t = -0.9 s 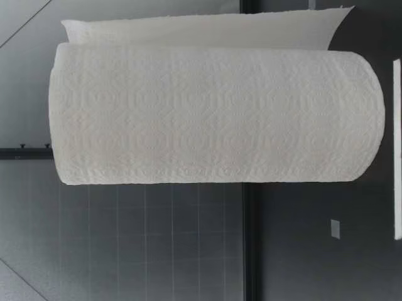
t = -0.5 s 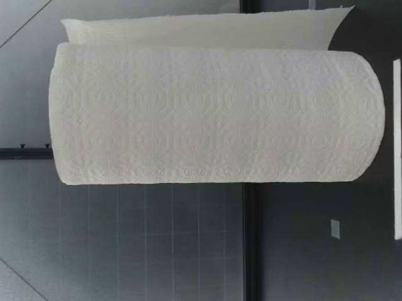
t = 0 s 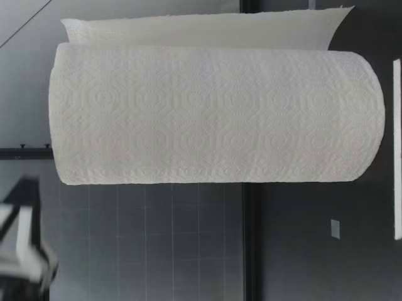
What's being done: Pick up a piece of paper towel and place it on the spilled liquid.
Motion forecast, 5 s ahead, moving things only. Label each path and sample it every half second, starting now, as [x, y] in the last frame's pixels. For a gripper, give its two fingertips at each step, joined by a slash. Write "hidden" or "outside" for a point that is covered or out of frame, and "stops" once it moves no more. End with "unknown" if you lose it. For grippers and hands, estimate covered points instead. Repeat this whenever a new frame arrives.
white paper towel sheet: [206, 36] [206, 36] [206, 35] [206, 35] [205, 32] [204, 32] [204, 27] [222, 12] [251, 11] hidden hidden
left gripper: [25, 176]/[36, 179] [39, 141]/[49, 144] [49, 135]/[58, 139] [51, 133]/[59, 138] [51, 134]/[59, 139] [52, 136]/[60, 141] [51, 141]/[59, 145] [50, 146]/[59, 150] [51, 151]/[59, 155] [51, 156]/[59, 161] [51, 159]/[59, 164]
right gripper: outside outside outside [138, 27]/[143, 26] [132, 41]/[137, 38] [130, 50]/[135, 47] [136, 47]/[141, 45] [153, 28]/[158, 26] outside outside outside

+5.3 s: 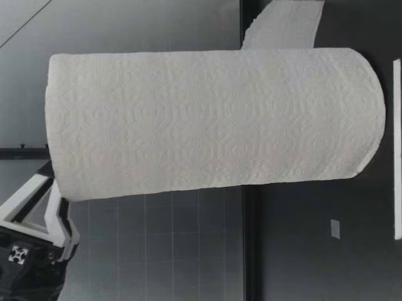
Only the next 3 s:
white paper towel sheet: hidden [230, 16] [253, 18] [268, 19] [278, 24] [281, 23] [280, 20]
left gripper: [51, 159]/[59, 164] [51, 159]/[59, 164] [51, 157]/[59, 161] [50, 153]/[59, 157] [50, 151]/[59, 156] outside outside
right gripper: outside outside [148, 21]/[251, 16] [149, 25]/[248, 21] [139, 26]/[250, 29] [127, 33]/[198, 34] [115, 42]/[131, 40]

